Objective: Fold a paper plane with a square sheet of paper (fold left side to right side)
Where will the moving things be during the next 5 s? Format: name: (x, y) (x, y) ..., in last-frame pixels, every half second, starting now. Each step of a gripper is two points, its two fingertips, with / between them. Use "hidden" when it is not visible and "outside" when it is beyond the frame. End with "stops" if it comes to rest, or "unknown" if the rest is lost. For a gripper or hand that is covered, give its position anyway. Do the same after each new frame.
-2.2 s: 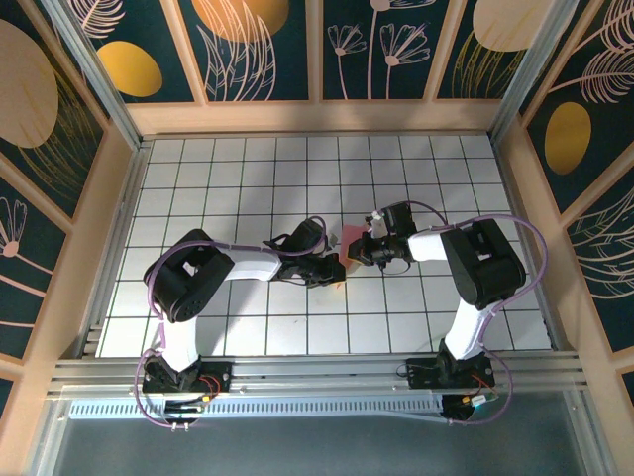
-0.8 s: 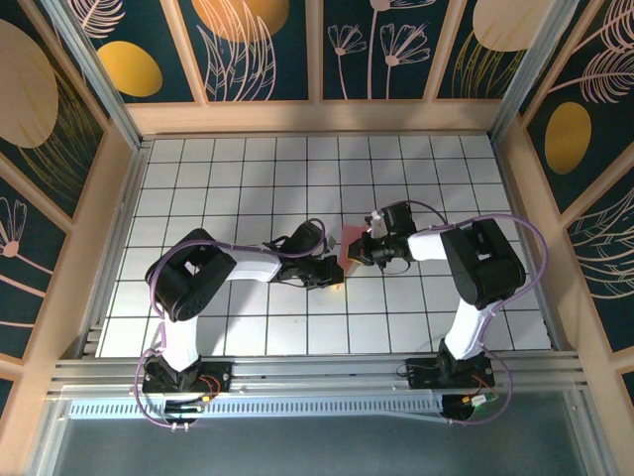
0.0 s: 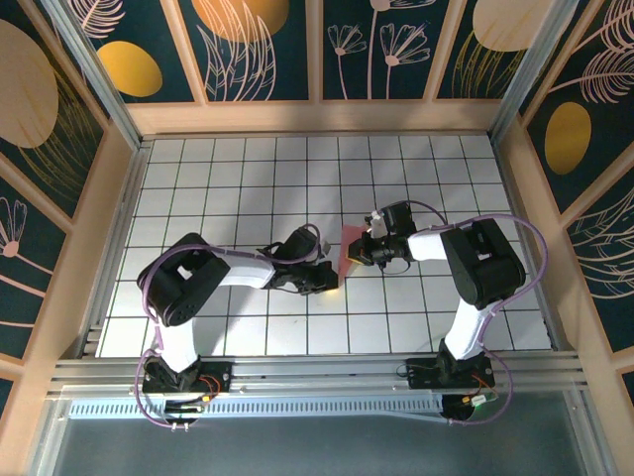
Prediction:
robot's left gripper: (338, 287)/(338, 287) (332, 282)/(332, 282) (345, 269)/(345, 269) (345, 271)/(345, 271) (344, 276)/(344, 276) (344, 276)/(344, 276) (343, 276)/(343, 276) (343, 276)/(343, 276) (352, 268)/(352, 268) (351, 274)/(351, 274) (349, 278)/(349, 278)

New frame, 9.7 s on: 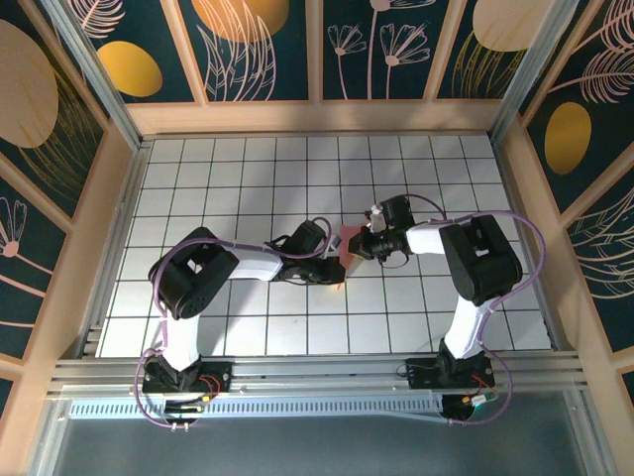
robot's right gripper: (348, 252)/(348, 252) (348, 252)/(348, 252) (348, 252)/(348, 252) (348, 252)/(348, 252) (348, 252)/(348, 252) (348, 252)/(348, 252) (348, 252)/(348, 252) (348, 252)/(348, 252) (347, 252)/(348, 252) (349, 242)/(349, 242) (351, 240)/(352, 240)

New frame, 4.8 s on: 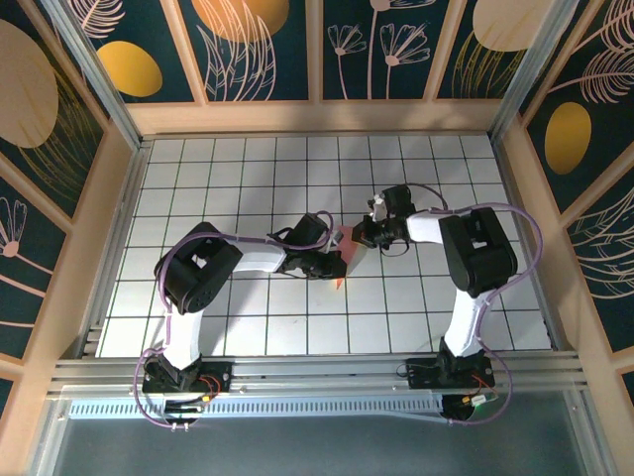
robot's left gripper: (345, 275)/(345, 275) (356, 258)/(356, 258) (350, 266)/(350, 266) (340, 277)/(340, 277) (348, 267)/(348, 267) (351, 279)/(351, 279) (349, 281)/(349, 281) (346, 285)/(346, 285) (347, 292)/(347, 292) (313, 233)/(314, 233) (279, 228)/(284, 227)
robot's right gripper: (351, 239)/(352, 239) (351, 240)/(352, 240) (352, 240)/(352, 240) (352, 240)/(352, 240) (352, 240)/(352, 240) (352, 240)/(352, 240) (352, 240)/(352, 240) (352, 240)/(352, 240) (352, 239)/(352, 239) (349, 217)/(365, 220) (344, 240)/(362, 239)

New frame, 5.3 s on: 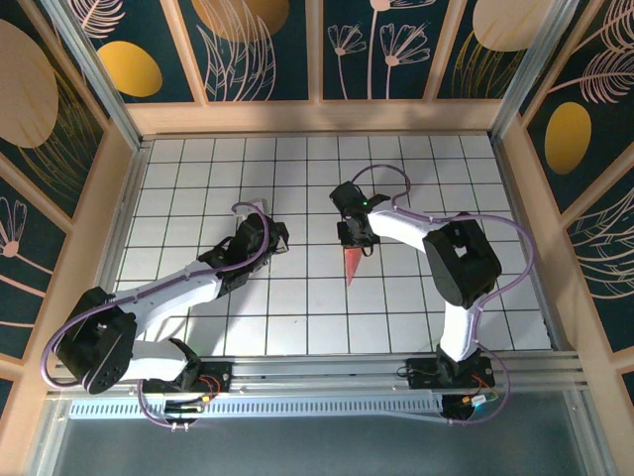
pink paper plane: (354, 247) (336, 233) (318, 238) (323, 247) (324, 249) (318, 249) (319, 250) (324, 249) (330, 247) (336, 246) (336, 246)
robot's left gripper: (276, 229)/(281, 227) (261, 223)/(275, 219) (232, 218)/(251, 209) (232, 221)/(252, 212) (241, 226)/(263, 218) (248, 228)/(273, 217) (255, 235)/(276, 222) (276, 238)/(290, 230) (304, 235)/(318, 228) (317, 237)/(330, 232) (318, 238)/(330, 233)
robot's right gripper: (351, 242)/(358, 241) (351, 224)/(351, 224) (326, 231)/(326, 231) (334, 241)/(334, 241) (336, 242)/(340, 244) (334, 235)/(344, 236) (321, 245)/(336, 244) (342, 248)/(350, 248) (343, 248)/(350, 248) (341, 248)/(350, 248) (341, 235)/(352, 236)

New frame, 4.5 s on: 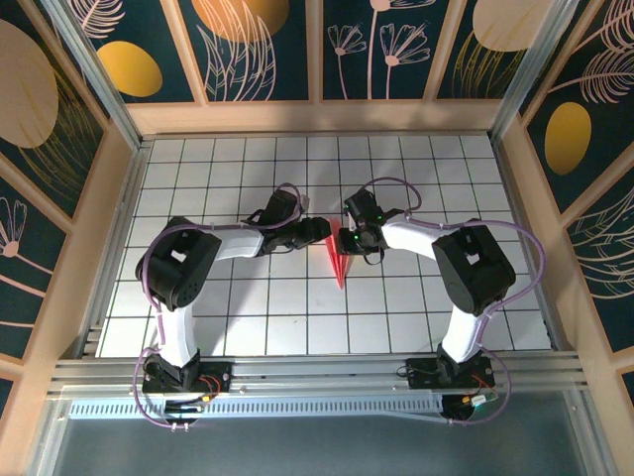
pink paper plane: (336, 246) (336, 246) (337, 246) (337, 246) (338, 240) (340, 218) (341, 200) (343, 203) stops
robot's left gripper: (317, 237)/(330, 232) (318, 238)/(330, 233) (317, 238)/(329, 233) (317, 239)/(329, 234) (309, 229)/(325, 223) (256, 215)/(279, 207) (230, 226)/(259, 219) (232, 230)/(262, 224) (233, 231)/(262, 224) (232, 231)/(262, 224) (233, 221)/(263, 215)
robot's right gripper: (341, 248)/(350, 248) (341, 235)/(352, 236) (335, 253)/(348, 254) (336, 257)/(345, 258) (337, 257)/(340, 257) (333, 234)/(333, 234) (344, 206)/(344, 206) (345, 212)/(346, 212) (340, 214)/(352, 214) (342, 213)/(358, 214) (341, 209)/(357, 211)

